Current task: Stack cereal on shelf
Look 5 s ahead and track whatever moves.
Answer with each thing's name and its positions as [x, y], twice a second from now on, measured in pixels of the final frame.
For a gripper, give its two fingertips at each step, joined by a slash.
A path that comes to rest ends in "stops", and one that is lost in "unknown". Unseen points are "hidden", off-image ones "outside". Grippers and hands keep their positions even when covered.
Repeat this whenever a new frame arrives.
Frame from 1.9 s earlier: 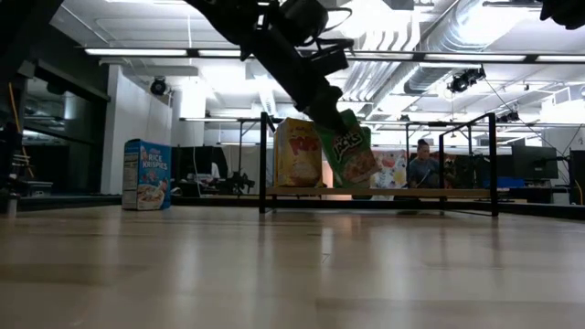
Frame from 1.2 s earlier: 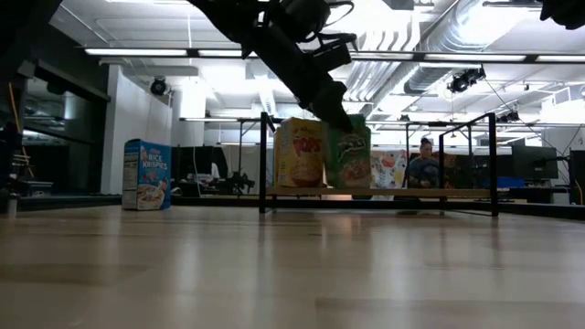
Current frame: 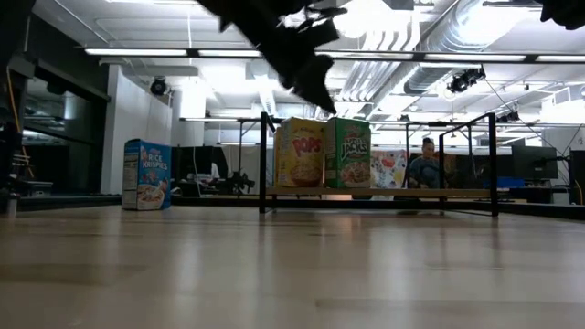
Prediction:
robot's left gripper: [333, 112]/[334, 113] [325, 129]/[325, 129] [329, 133]/[329, 133] [331, 129]/[331, 129] [324, 93]/[324, 93] [285, 13]/[285, 13] [267, 7]/[267, 7] stops
robot's right gripper: outside outside outside outside outside [361, 105]/[361, 105] [338, 136]/[338, 136] [339, 134]/[339, 134] [314, 109]/[314, 109] [330, 89]/[330, 89] [320, 118]/[320, 118]

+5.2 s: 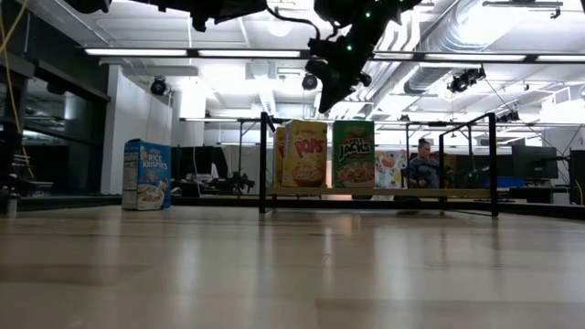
robot's left gripper: [266, 5]/[266, 5] [266, 5]/[266, 5] [266, 5]/[266, 5] [261, 11]/[261, 11] [228, 7]/[228, 7] [224, 11]/[224, 11] [211, 64]/[217, 65] [171, 109]/[191, 113] [148, 135]/[171, 138] [141, 157]/[164, 162] [142, 167]/[164, 170]
robot's right gripper: [320, 112]/[320, 112] [321, 130]/[321, 130] [318, 130]/[318, 130] [321, 99]/[321, 99] [338, 61]/[338, 61] [380, 86]/[380, 86] [378, 41]/[378, 41] [378, 43]/[378, 43] stops

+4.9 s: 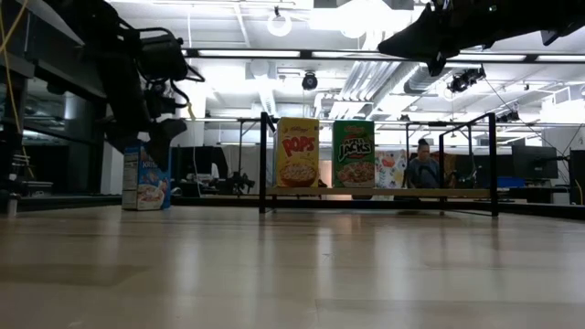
blue Rice Krispies cereal box: [146, 175] [147, 175] [184, 156] [222, 98] [261, 85] [273, 93] [279, 87] [281, 78] [283, 72] [285, 71] [319, 89]
robot's left gripper: [142, 166]/[163, 170] [144, 168]/[163, 171] [178, 157]/[187, 156] [218, 101]/[218, 88] [261, 77]/[259, 65] [280, 86]/[278, 79] [278, 88]/[277, 82] [282, 68]/[280, 61] [283, 67]/[281, 61] [287, 64]/[285, 54] [280, 4]/outside
robot's right gripper: [378, 48]/[378, 48] [378, 48]/[378, 48] [378, 49]/[378, 49] [378, 39]/[378, 39] [359, 22]/[356, 27] [317, 57]/[317, 84] [287, 80]/[293, 96] [284, 81]/[289, 95] [285, 82]/[287, 90] [286, 84]/[287, 91] [320, 94]/[319, 100]

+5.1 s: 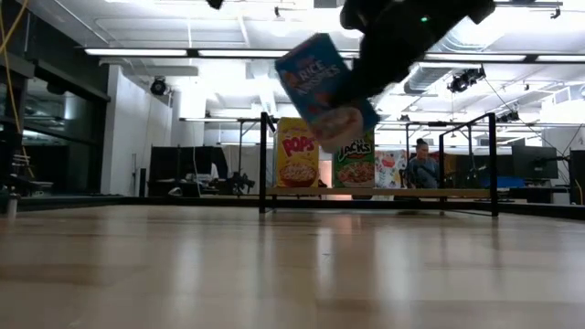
blue Rice Krispies cereal box: [327, 93] [370, 76] [404, 92] [402, 132] [401, 151] stops
robot's right gripper: [331, 102]/[329, 106] [374, 81]/[374, 86] [395, 101]/[406, 103] [394, 143]/[406, 145] [390, 160]/[402, 161] [384, 159]/[405, 162] [392, 146]/[413, 150] [394, 143]/[412, 151] [410, 138]/[415, 140] [409, 128]/[409, 128] [415, 141]/[415, 141]

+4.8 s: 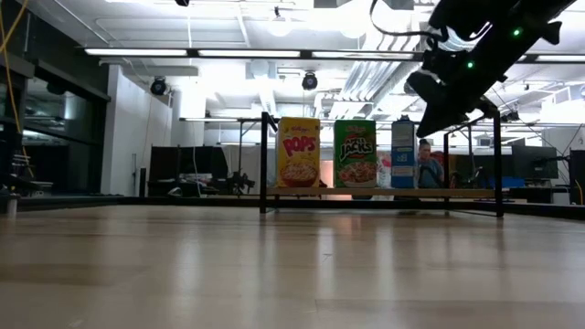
robot's right gripper: [417, 135]/[417, 135] [402, 144]/[402, 144] [402, 146]/[402, 146] [402, 161]/[402, 161] [394, 163]/[394, 163] [394, 160]/[394, 160] [405, 154]/[405, 154] [423, 27]/[423, 27] outside/[394, 5] outside outside

